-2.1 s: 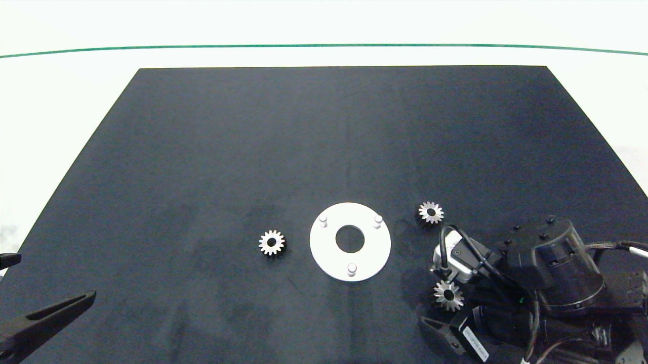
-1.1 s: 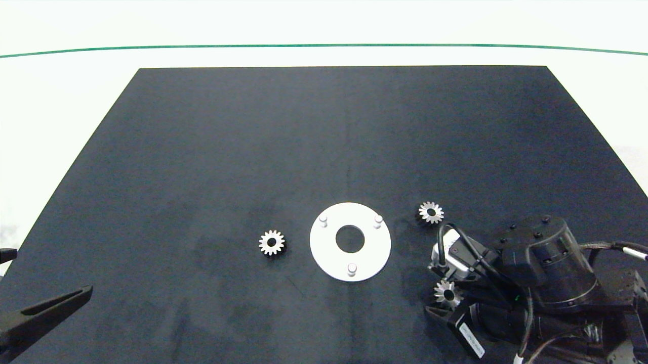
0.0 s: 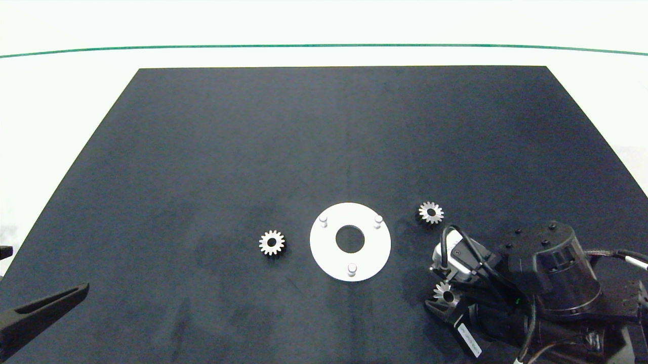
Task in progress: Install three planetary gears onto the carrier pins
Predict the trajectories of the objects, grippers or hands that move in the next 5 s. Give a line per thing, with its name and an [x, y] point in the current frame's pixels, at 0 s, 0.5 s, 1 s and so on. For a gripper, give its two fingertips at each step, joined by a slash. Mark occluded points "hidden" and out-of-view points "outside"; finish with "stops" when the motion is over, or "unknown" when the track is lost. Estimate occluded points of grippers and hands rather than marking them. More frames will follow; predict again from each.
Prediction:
small silver gear: [447, 296] [447, 297] [448, 295] [451, 292] [437, 284] [416, 272] [397, 269] [378, 268] [358, 267] [353, 270] [352, 269]
robot's left gripper: [7, 254]/[84, 288] [3, 255]/[81, 289] [3, 254]/[81, 289] [3, 254]/[81, 289] outside/[77, 284] outside/[68, 278] outside/[62, 272] outside/[61, 271] outside/[57, 268] stops
robot's right gripper: [438, 294]/[444, 287] [441, 294]/[443, 292] [442, 292]/[442, 292] [443, 285]/[443, 285] [436, 267]/[436, 267] [411, 257]/[411, 257] [385, 258]/[385, 258] [371, 256]/[371, 256] [356, 259]/[356, 259] stops

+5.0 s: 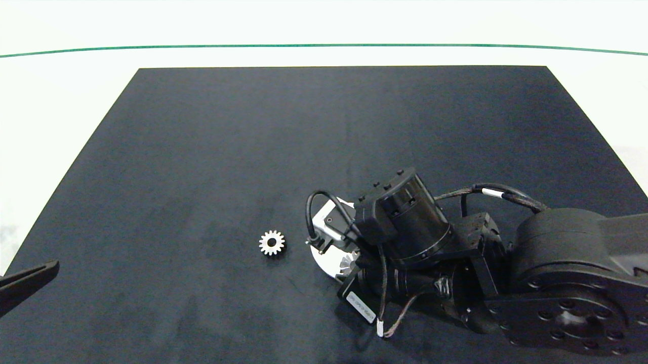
robot's right gripper: [351, 260]/[351, 260] [350, 259]/[350, 259] [330, 287]/[368, 236] [330, 287]/[367, 236] [362, 275]/[403, 225] [464, 251]/[516, 211] [468, 241]/[521, 211] [448, 236]/[496, 209] [431, 226]/[477, 198] [415, 225]/[458, 198] [414, 226]/[452, 201]

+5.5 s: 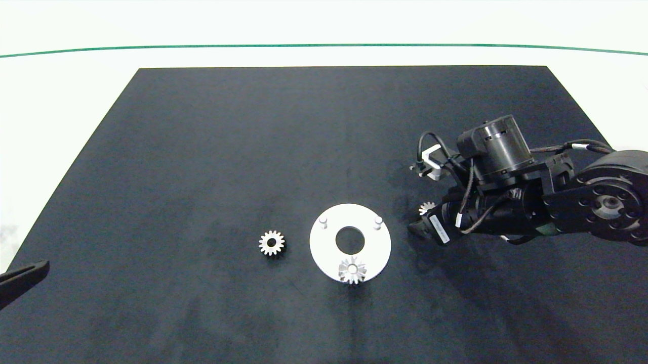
small silver gear: [430, 214] [430, 214] [430, 214] [429, 214] [429, 214] [430, 214] [432, 213] [420, 213] [382, 210] stops
robot's right gripper: [417, 222]/[449, 202] [421, 220]/[447, 204] [422, 218]/[441, 207] [424, 216]/[437, 208] [428, 214]/[434, 211] [431, 213]/[432, 213] [433, 212]/[433, 212] [421, 209]/[421, 209] [384, 206]/[384, 206] [380, 214]/[380, 214] [384, 211]/[384, 211]

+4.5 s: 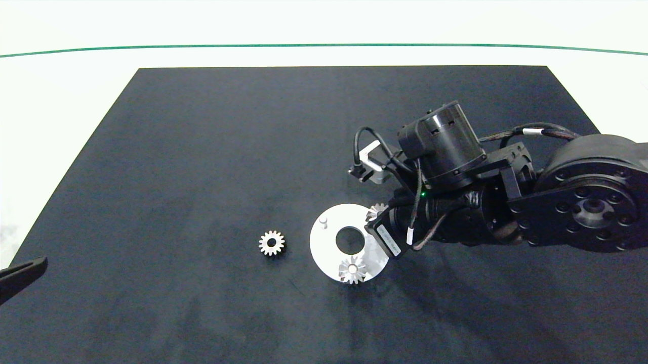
robot's left gripper: outside/[43, 263] outside/[43, 263] outside/[43, 263] outside/[42, 262] outside/[42, 262] outside/[43, 263] outside/[35, 275] outside outside/[10, 310] [25, 225]/[99, 265] [77, 233]/[141, 278]
robot's right gripper: [380, 215]/[380, 215] [384, 211]/[384, 211] [383, 213]/[383, 213] [381, 214]/[381, 214] [360, 233]/[400, 198] [360, 233]/[400, 199] [371, 236]/[415, 194] [510, 201]/[576, 164] [606, 230]/outside [621, 237]/outside [621, 242]/outside

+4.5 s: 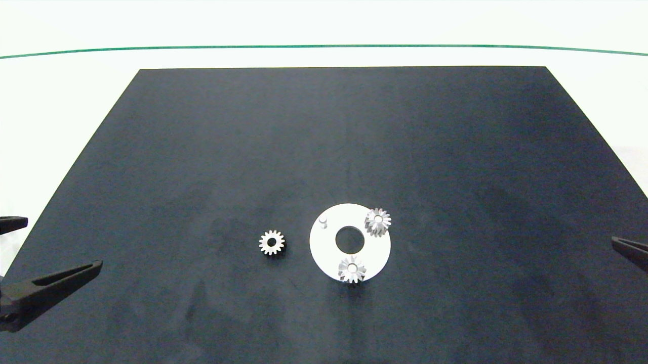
robot's left gripper: [23, 224]/[98, 264] [76, 231]/[139, 277] [82, 241]/[144, 286] [102, 235]/[163, 278] [155, 230]/[208, 278] [199, 219]/[248, 262] [224, 214]/[269, 254] [235, 222]/[280, 263] [241, 226]/[284, 266] stops
robot's right gripper: [621, 237]/outside [620, 242]/outside [625, 242]/outside [627, 239]/outside [621, 240]/outside [606, 247]/outside [593, 253]/outside [590, 254]/outside [589, 256]/outside [588, 258]/outside [586, 261]/outside

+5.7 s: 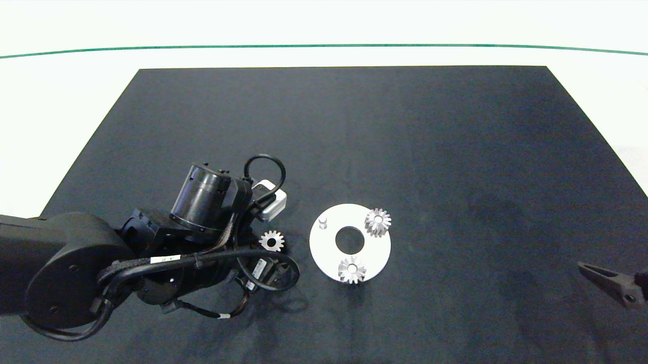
small silver gear: [272, 244] [272, 244] [272, 243] [270, 242] [267, 241] [267, 241] [267, 241] [265, 241] [259, 244] [254, 242] [253, 240]
robot's left gripper: [244, 229]/[283, 264] [248, 229]/[281, 258] [253, 230]/[279, 253] [256, 234]/[276, 251] [259, 236]/[273, 248] [262, 240]/[270, 247] [265, 242]/[267, 244] [264, 243]/[264, 243] [254, 250]/[254, 250] [252, 244]/[252, 244] [250, 238]/[250, 238]
robot's right gripper: [586, 261]/outside [585, 263]/outside [586, 262]/outside [586, 262]/outside [586, 262]/outside [585, 263]/outside [584, 265]/outside [570, 274]/[643, 241] [566, 277]/[638, 242] [565, 281]/[635, 245] [563, 281]/[633, 245]

